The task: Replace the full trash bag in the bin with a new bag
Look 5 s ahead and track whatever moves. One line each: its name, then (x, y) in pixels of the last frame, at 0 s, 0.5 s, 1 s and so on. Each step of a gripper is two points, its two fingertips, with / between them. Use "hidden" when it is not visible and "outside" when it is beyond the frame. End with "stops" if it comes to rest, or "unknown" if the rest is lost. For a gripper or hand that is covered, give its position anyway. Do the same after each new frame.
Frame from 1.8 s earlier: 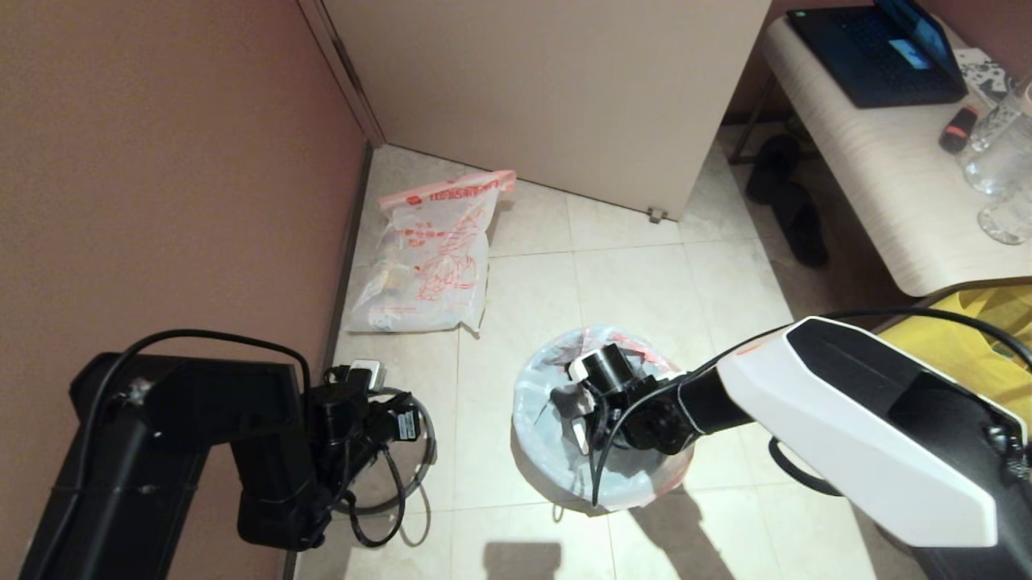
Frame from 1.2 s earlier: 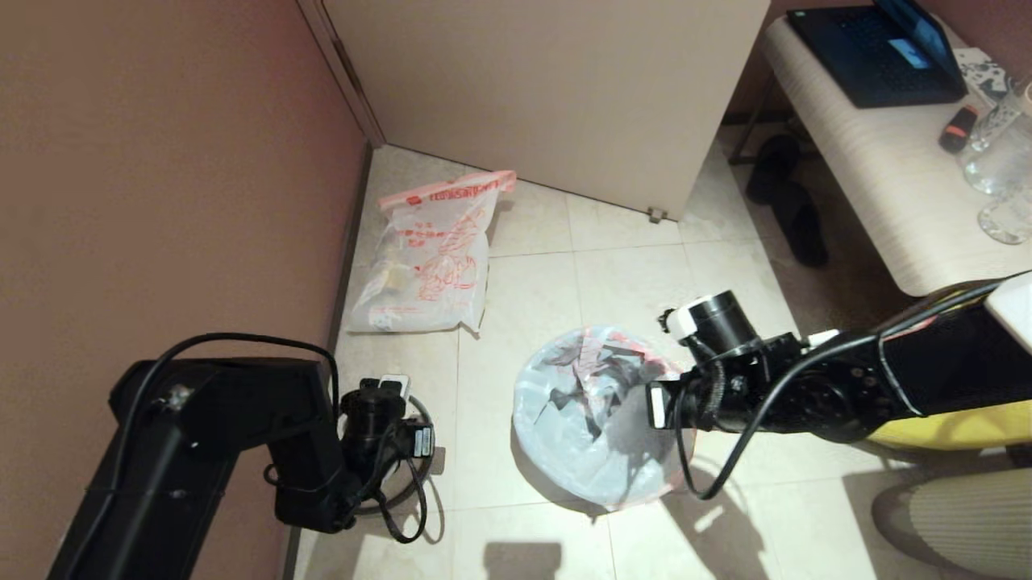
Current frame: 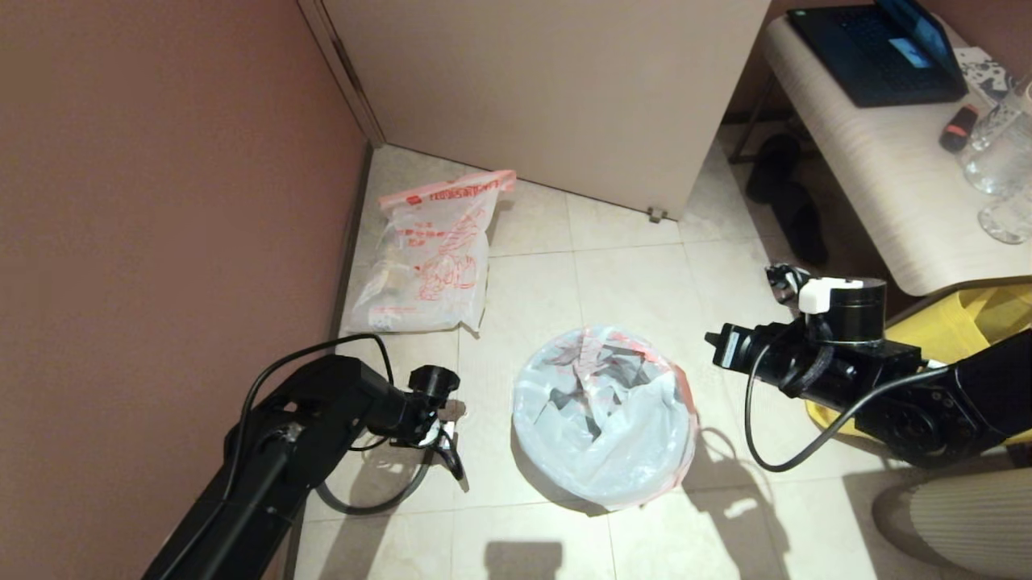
gray bin rim ring: (374, 451) (374, 451) (373, 453) (373, 455) (373, 454) (374, 452) (374, 451) (373, 457) (373, 458) (382, 423) (406, 375)
robot's left gripper: (414, 437)/(433, 439) (402, 450)/(439, 454) (407, 479)/(434, 482) (422, 493)/(422, 493) (442, 478)/(443, 478) (431, 453)/(449, 457) (407, 459)/(442, 469) (414, 476)/(434, 483) (424, 479)/(425, 479) (438, 435)/(440, 436) (427, 380)/(429, 380)
robot's right gripper: (709, 336)/(710, 336) (709, 331)/(710, 331) (710, 327)/(712, 327) (712, 325)/(713, 325) (713, 326)/(714, 326) (713, 325)/(715, 325) (712, 327)/(713, 328) (712, 328)/(713, 328) (712, 327)/(714, 327) (727, 307)/(728, 307) (766, 266)/(767, 266)

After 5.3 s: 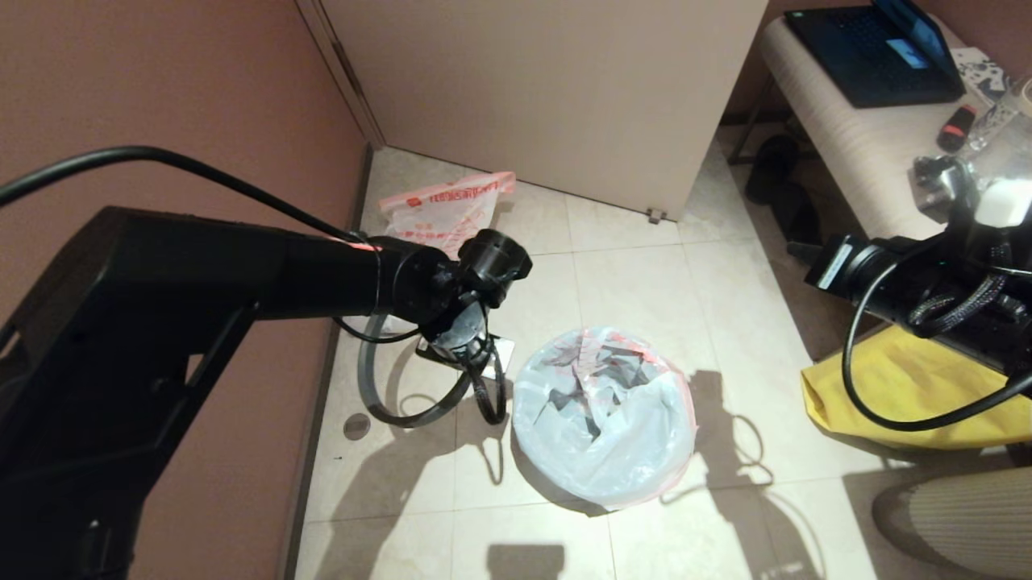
gray bin rim ring: (423, 351) (477, 356) (532, 360) (584, 365) (588, 381) (594, 394) (600, 399) (599, 405) stops
robot's left gripper: (466, 358)/(468, 359) (575, 347)/(577, 348) (614, 378)/(616, 380) (625, 410)/(627, 412) (643, 423)/(645, 426) (643, 445)/(645, 447) (652, 450)/(657, 454) (634, 414)/(671, 447) (593, 375)/(644, 406) (521, 320)/(522, 320) (478, 269)/(479, 270)
robot's right gripper: (791, 246)/(792, 247) (843, 206)/(844, 207) (885, 179)/(886, 180) (897, 167)/(898, 168) (904, 162)/(905, 163) (912, 158)/(913, 159) (911, 161)/(912, 161) (906, 165)/(907, 166) (870, 192)/(871, 192) (740, 305)/(741, 306) (690, 382)/(697, 382)

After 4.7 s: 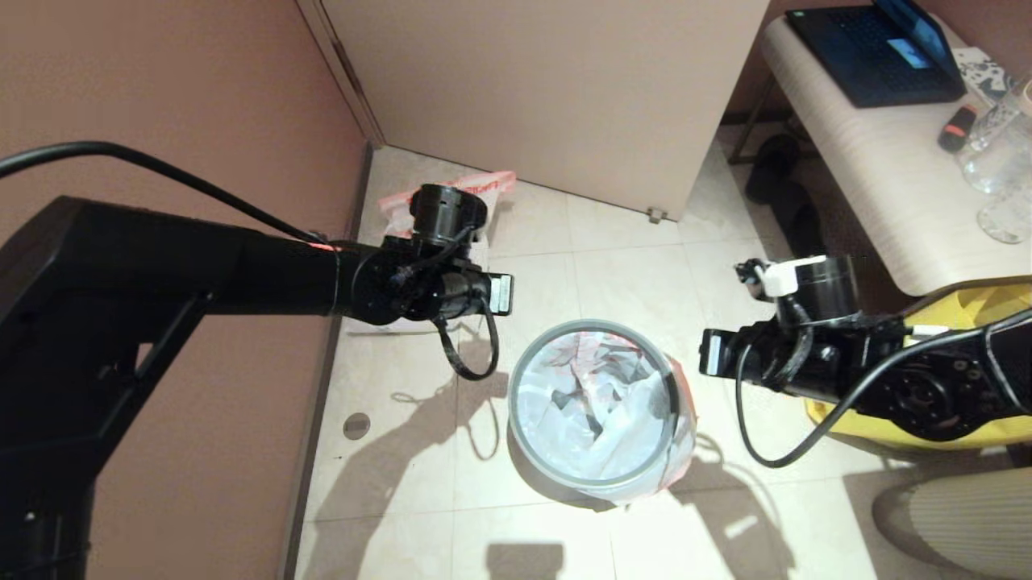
robot's left gripper: (487, 293)/(488, 293) (477, 261)/(478, 261) (477, 252)/(478, 252) (475, 250)/(476, 250) (473, 249)/(474, 249) (473, 249)/(474, 249) (474, 250)/(475, 250) (475, 273)/(476, 273) (485, 361)/(486, 361) (489, 406)/(490, 406) (503, 402)/(504, 402)
robot's right gripper: (703, 347)/(704, 347) (677, 388)/(707, 385) (652, 391)/(706, 382) (650, 388)/(698, 373) (677, 381)/(681, 380) (677, 379)/(681, 378) (672, 382)/(676, 381) (668, 383)/(671, 381) stops

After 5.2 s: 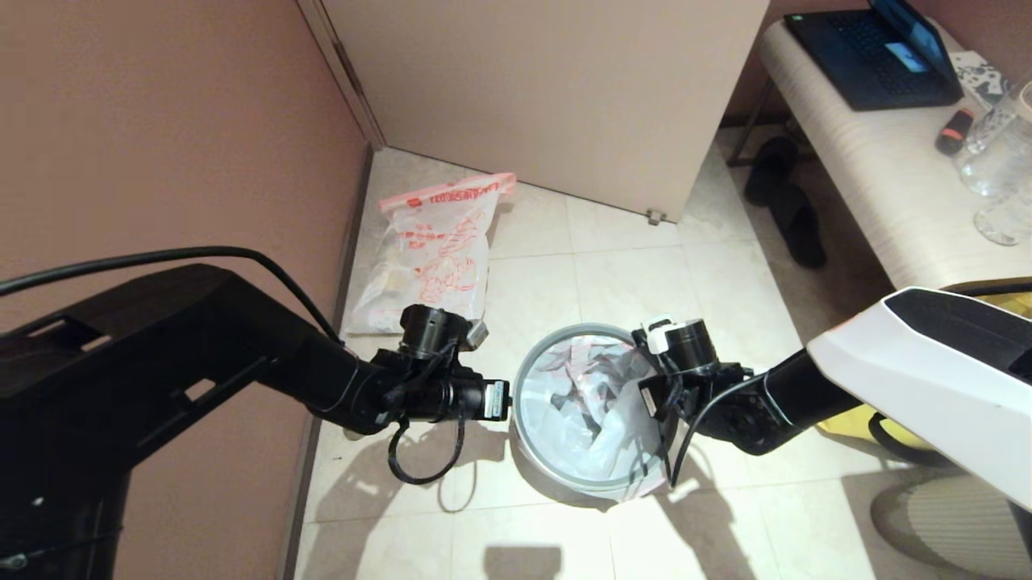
gray bin rim ring: (597, 408) (595, 408) (594, 408) (592, 408) (584, 407) (573, 407) (570, 411) (580, 413) (589, 414) stops
round trash bin: (597, 417) (595, 417) (594, 417) (592, 417) (585, 416) (577, 417) (575, 421) (584, 421) (592, 422) stops
white plastic bin liner: (600, 416) (599, 416) (597, 416) (596, 416) (588, 415) (579, 416) (577, 419) (586, 420) (595, 420) stops
robot's left gripper: (507, 401)/(508, 401) (506, 394)/(507, 394) (495, 373)/(496, 373) (516, 395)/(516, 395) (508, 408)/(509, 408) (504, 419)/(505, 419) (509, 400)/(510, 400) (512, 378)/(513, 378) stops
robot's right gripper: (665, 387)/(668, 385) (663, 387)/(667, 386) (663, 389)/(667, 387) (660, 388)/(664, 386) (658, 389)/(662, 387) (653, 392)/(665, 387) (645, 388)/(686, 371) (650, 377)/(707, 358) (672, 385)/(680, 384) (669, 414)/(670, 414) (671, 422)/(672, 422)

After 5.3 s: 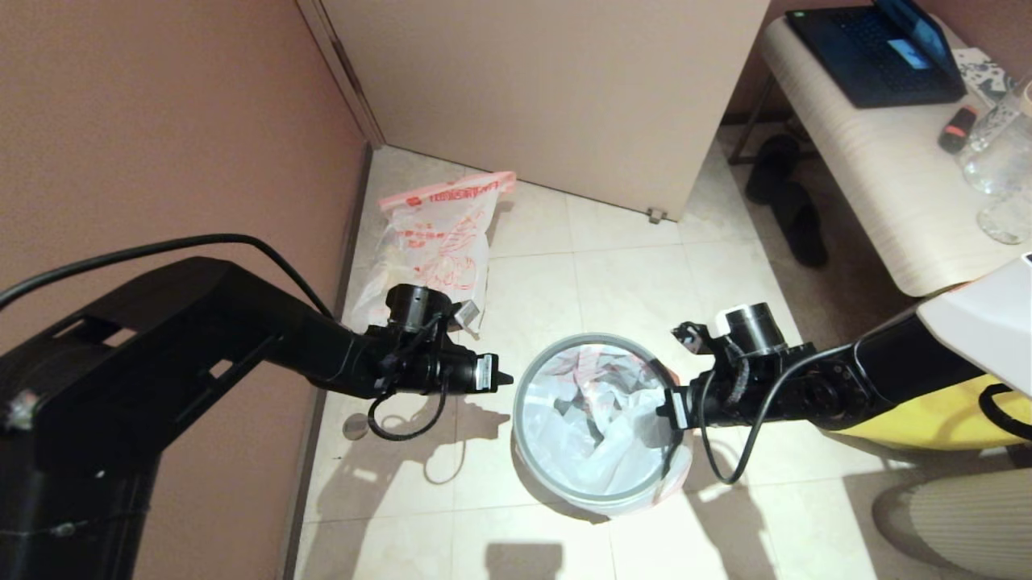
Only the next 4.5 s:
robot's left gripper: (505, 379)/(506, 379) (464, 366)/(465, 366) (353, 408)/(354, 408) (94, 389)/(96, 389) outside outside outside outside stops
robot's right gripper: (663, 410)/(664, 410) (725, 355)/(726, 355) (971, 374)/(973, 374) outside outside outside outside outside outside outside

